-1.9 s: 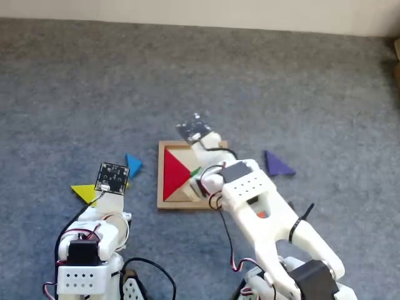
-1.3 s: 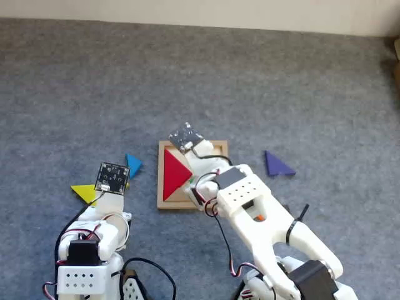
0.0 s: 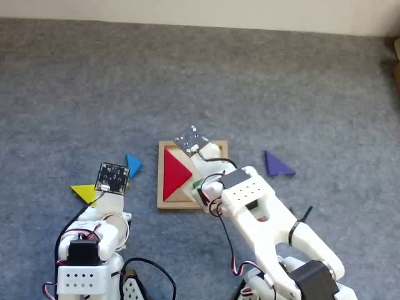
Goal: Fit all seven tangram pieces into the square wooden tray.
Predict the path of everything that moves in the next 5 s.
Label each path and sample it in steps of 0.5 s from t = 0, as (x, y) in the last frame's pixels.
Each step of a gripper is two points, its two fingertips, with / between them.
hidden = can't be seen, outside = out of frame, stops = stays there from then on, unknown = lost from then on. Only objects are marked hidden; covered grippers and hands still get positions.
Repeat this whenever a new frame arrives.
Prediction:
green square piece: (203, 187) (200, 185) hidden (196, 186) (196, 187) (196, 187) (194, 187) stops
right gripper: (196, 193)/(211, 181) (193, 192)/(209, 179) (186, 197)/(201, 184) (189, 191)/(206, 178) (195, 188)/(210, 177) (201, 186)/(214, 176) (198, 181)/(212, 171) (198, 173)/(215, 164) (234, 162)/(253, 157) (246, 167)/(266, 162) (253, 167)/(274, 161)

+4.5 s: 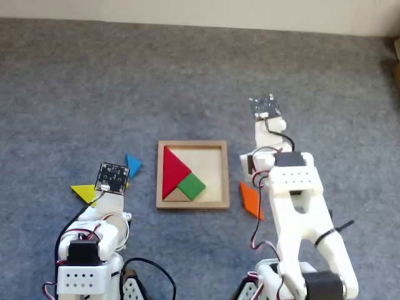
purple triangle piece: hidden (277, 166) (276, 167) (275, 170) (269, 177) (268, 180) (272, 181) (278, 184) (278, 186) (276, 186) (274, 187)
right gripper: (246, 167)/(266, 162) (253, 167)/(274, 161) (255, 171)/(275, 165) (258, 172)/(277, 166) (257, 173)/(276, 167) (249, 179)/(268, 172) (251, 187)/(271, 179) (260, 187)/(279, 180) stops

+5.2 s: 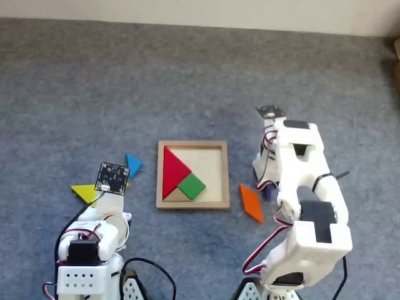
purple triangle piece: (273, 187) (267, 179) (247, 179) (220, 180) (212, 182) (211, 186) (212, 187) (213, 187) (213, 186) (213, 186) (212, 191)
right gripper: (261, 185)/(279, 179) (258, 178)/(272, 177) (240, 176)/(253, 178) (214, 174)/(226, 179) (206, 177)/(219, 182) (203, 179)/(218, 184) (203, 180)/(219, 185) (207, 180)/(222, 186) (212, 168)/(231, 175) (212, 172)/(230, 178) (211, 185)/(229, 189)

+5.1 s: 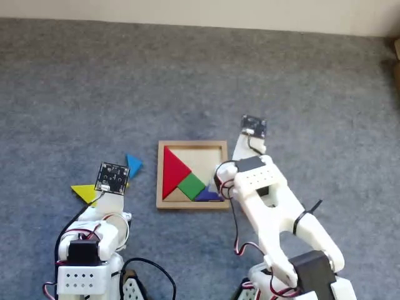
orange parallelogram piece: hidden hidden (251, 203) (251, 203) (250, 203) (250, 203) (248, 184) (243, 158) (224, 163) (209, 158) (214, 149)
right gripper: (211, 188)/(229, 191) (208, 194)/(226, 196) (236, 190)/(256, 188) (238, 204)/(258, 201) (239, 204)/(258, 201) (240, 204)/(258, 201) (240, 186)/(257, 182) (235, 163)/(251, 156) (217, 168)/(231, 160) (201, 164)/(216, 155) (206, 152)/(222, 147)

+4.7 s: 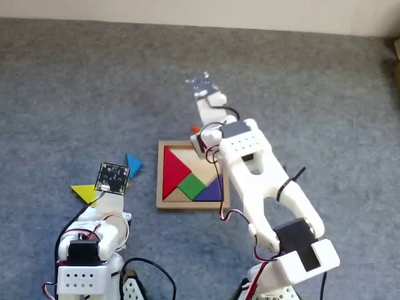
orange parallelogram piece: (207, 142) (219, 153) (253, 156) (252, 158) (251, 160) (249, 159) (247, 155) (227, 167) (229, 171) (222, 174) (220, 171)
right gripper: (199, 148)/(215, 140) (211, 154)/(227, 152) (245, 154)/(262, 155) (242, 156)/(259, 156) (239, 157)/(257, 158) (238, 157)/(255, 157) (240, 156)/(253, 155) (221, 167)/(234, 165) (221, 172)/(234, 170) (213, 178)/(227, 174) (211, 174)/(226, 171)

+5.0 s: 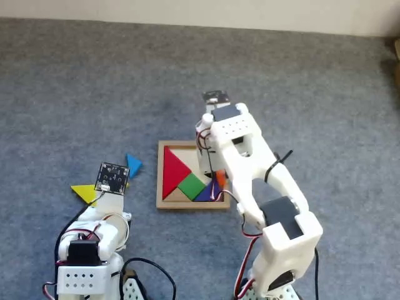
right gripper: (211, 174)/(226, 171) (198, 181)/(213, 176) (201, 175)/(217, 171) (204, 170)/(221, 166) (206, 166)/(223, 162) (208, 166)/(224, 162) (210, 167)/(226, 163) (211, 166)/(228, 162) (222, 173)/(241, 170) (238, 190)/(259, 187) (248, 205)/(271, 208)

